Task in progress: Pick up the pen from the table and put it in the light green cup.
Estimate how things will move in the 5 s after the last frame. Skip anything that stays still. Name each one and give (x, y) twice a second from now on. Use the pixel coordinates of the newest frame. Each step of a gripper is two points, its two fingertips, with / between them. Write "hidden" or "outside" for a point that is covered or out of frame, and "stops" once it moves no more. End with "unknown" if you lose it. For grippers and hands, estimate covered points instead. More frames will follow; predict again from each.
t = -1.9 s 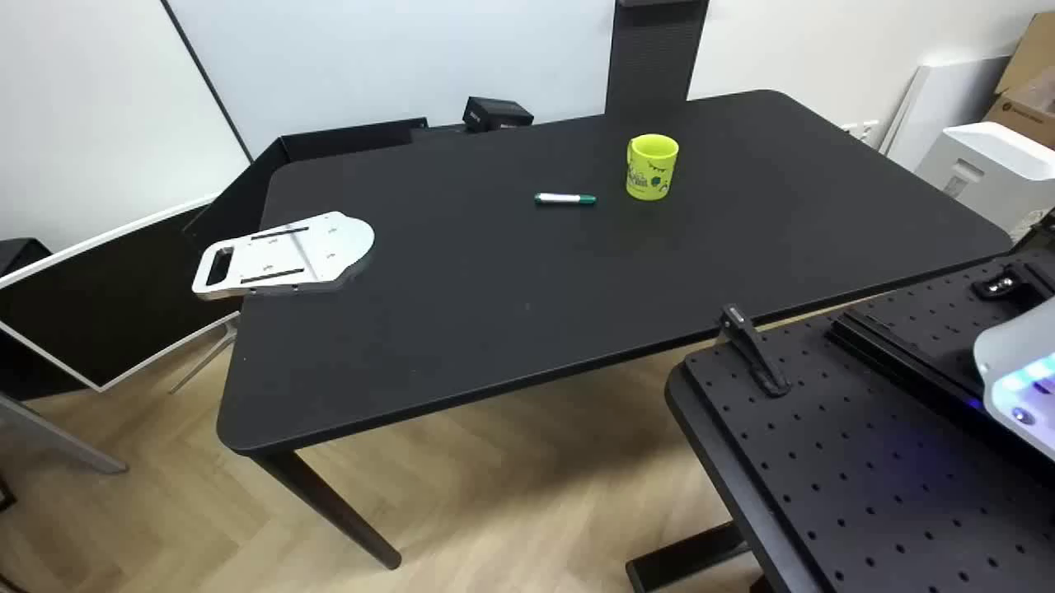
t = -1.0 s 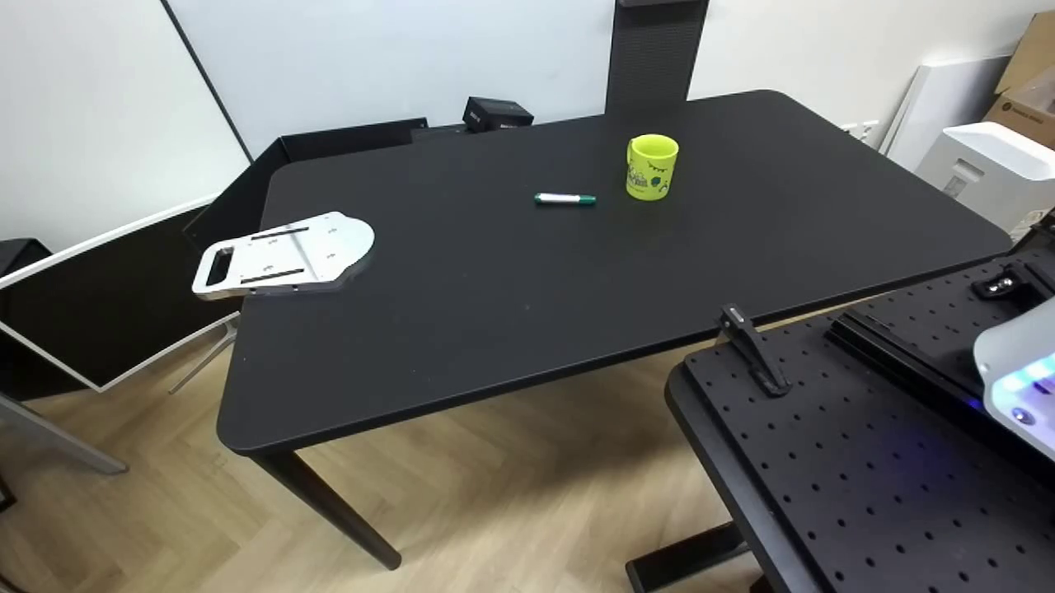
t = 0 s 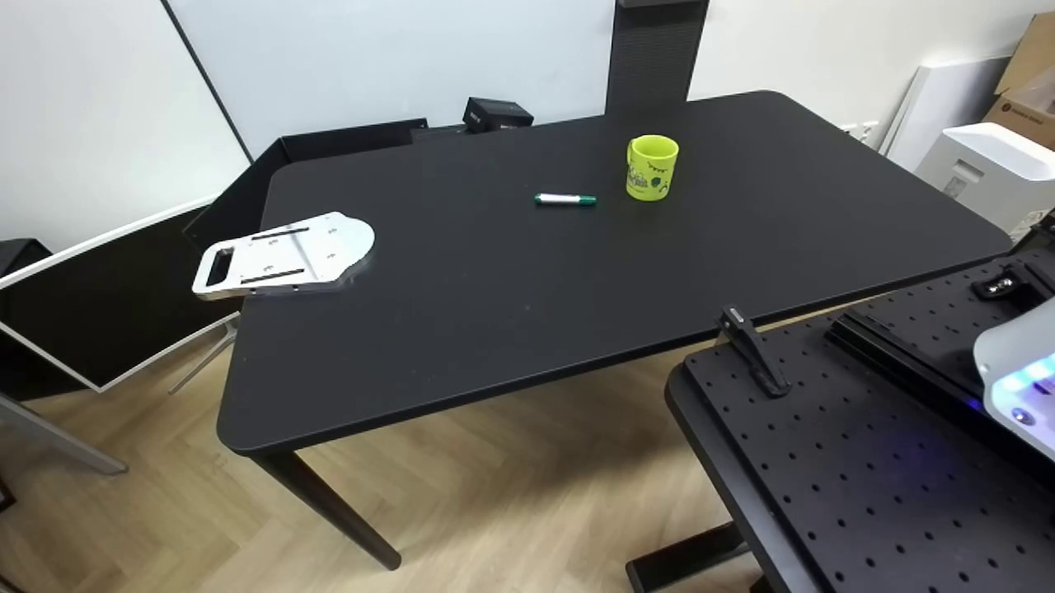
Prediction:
gripper: outside outside outside/(651, 2) outside/(651, 2) outside/(651, 12) (625, 3)/(630, 26) (593, 34)/(596, 56) (577, 64)/(578, 86) (577, 78)/(578, 101) (577, 84)/(578, 106) (580, 122)/(580, 144)

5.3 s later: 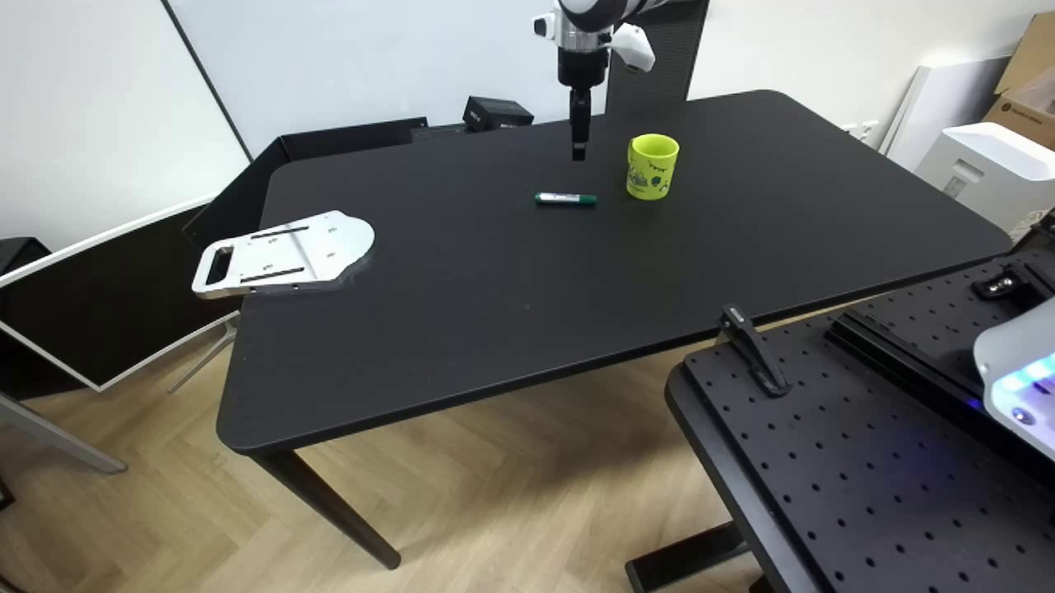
white pen with green cap: (565, 199) (565, 199) (565, 199) (565, 199) (565, 199) (565, 198) (575, 181) (589, 155) (606, 132) (627, 113) (648, 95)
gripper: (577, 135)/(578, 158) (577, 148)/(580, 172) (576, 148)/(579, 173) (580, 170)/(582, 194) (586, 186)/(584, 210) (588, 197)/(586, 208) (590, 193)/(589, 198) (602, 154)/(602, 158) (633, 122)/(634, 126) (652, 79)/(655, 83) (664, 66)/(669, 70)

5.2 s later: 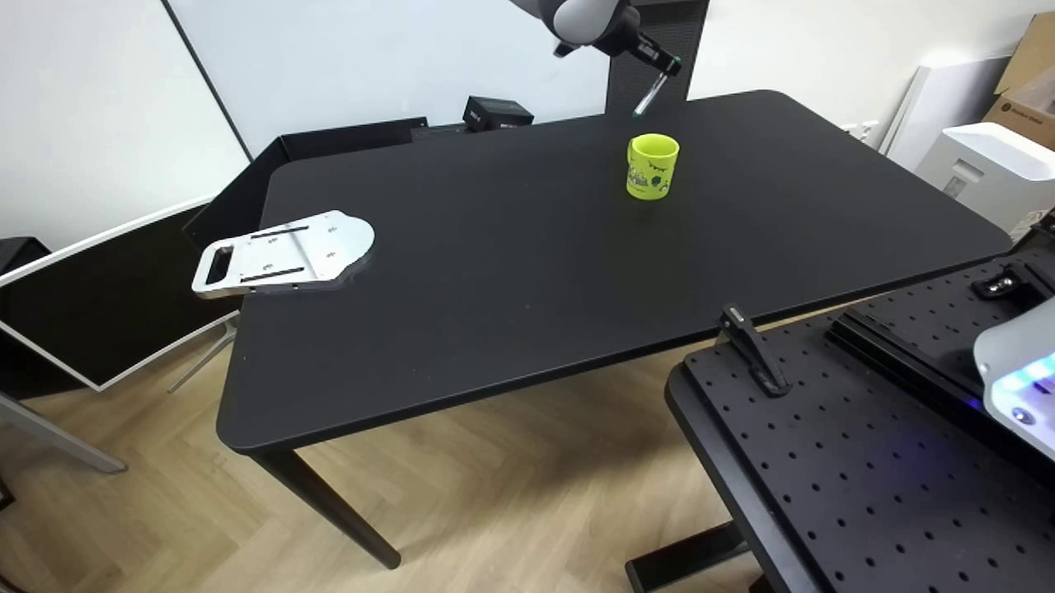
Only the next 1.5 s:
white pen with green cap: (656, 87) (667, 101) (674, 119) (661, 154)
gripper: (670, 68)/(675, 71) (681, 77)/(686, 81) (686, 97)/(692, 99) (684, 110)/(695, 115)

